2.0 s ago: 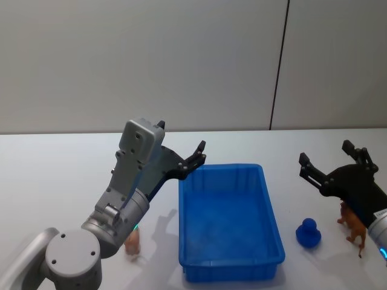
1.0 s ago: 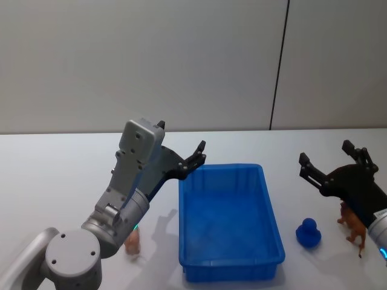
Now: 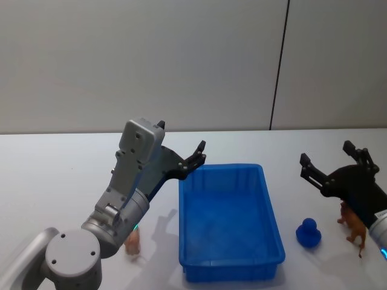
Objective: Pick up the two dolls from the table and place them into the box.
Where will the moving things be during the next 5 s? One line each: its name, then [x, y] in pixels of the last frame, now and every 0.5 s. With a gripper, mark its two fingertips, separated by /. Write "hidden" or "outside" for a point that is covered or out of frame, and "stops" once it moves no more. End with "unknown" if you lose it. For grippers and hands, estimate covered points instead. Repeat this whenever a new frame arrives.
brown toy lion: [353, 221] [353, 221] [353, 221] [353, 221] [353, 221] [353, 220] [352, 218] [349, 207] [337, 182] [302, 169] [267, 156]
robot's right gripper: [303, 159]/[343, 147] [336, 173]/[379, 162] [367, 196]/outside [353, 209]/outside [337, 222]/[373, 214] [334, 227]/[365, 221] [341, 227]/[356, 224] [343, 217]/[354, 214] [331, 186]/[342, 183] [301, 168]/[311, 163] [260, 168]/[269, 162]

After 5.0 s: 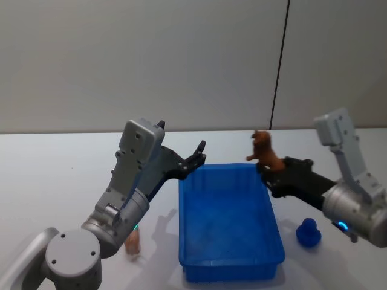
brown toy lion: [267, 156] [234, 185] [222, 205] [223, 205] stops
robot's right gripper: [260, 168]/[269, 162] [228, 179]/[243, 169] [214, 186]/[240, 168] [245, 176]/[274, 159] [287, 203]/[318, 187] [312, 227]/[347, 212] [316, 244]/[350, 231] [303, 244]/[335, 232] [291, 242]/[322, 229] [287, 240]/[316, 229] [291, 237]/[308, 230]

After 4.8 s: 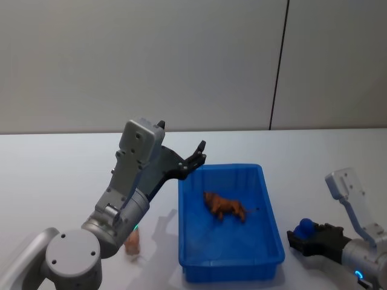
blue toy duck: [306, 233] [308, 231] [304, 200] [296, 180] [273, 202] [250, 224] [231, 237] [231, 225] stops
robot's left gripper: [162, 122]/[201, 142] [162, 122]/[201, 142] [162, 122]/[201, 142] [162, 122]/[201, 142] [162, 122]/[201, 142] [162, 122]/[201, 142] [162, 122]/[201, 142] [162, 122]/[201, 142] [162, 122]/[201, 142] [160, 123]/[198, 143] [125, 143]/[164, 159]
robot's right gripper: [290, 238]/[311, 229] [294, 235]/[310, 229] [301, 208]/[315, 203] [283, 176]/[294, 170] [253, 181]/[261, 176] [230, 203]/[240, 195] [217, 214]/[239, 198] [238, 204]/[265, 187] [288, 193]/[319, 179] [319, 189]/[352, 178] [328, 187]/[362, 177]

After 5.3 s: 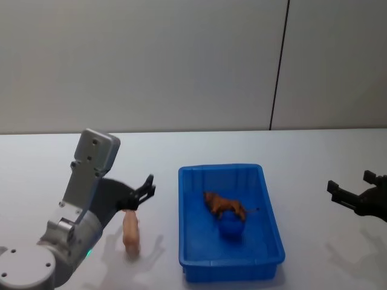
pink toy pig: [131, 231] [131, 231] [131, 231] [131, 231] [131, 231] [130, 227] [128, 219] [126, 211] [137, 193] [159, 169] [180, 145]
robot's left gripper: [108, 163]/[148, 177] [108, 196]/[146, 210] [114, 217]/[150, 230] [113, 226]/[148, 238] [113, 225]/[148, 236] [112, 225]/[144, 234] [117, 226]/[137, 232] [118, 219]/[135, 223] [122, 187]/[139, 192] [145, 155]/[161, 161] [177, 147]/[192, 155]

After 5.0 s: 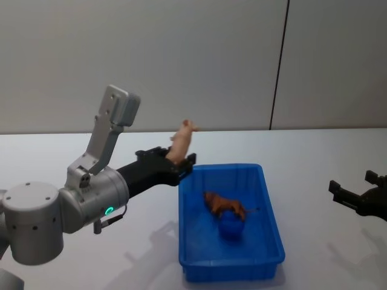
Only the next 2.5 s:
blue toy duck: [231, 225] [231, 225] [228, 226] [220, 231] [217, 233] [221, 232]
pink toy pig: [180, 145] [208, 159] [222, 184] [215, 226] [210, 251] [210, 251]
robot's left gripper: [177, 147]/[192, 155] [213, 163]/[227, 171] [222, 174]/[236, 183] [218, 174]/[243, 190] [215, 169]/[243, 186] [194, 135]/[225, 149]

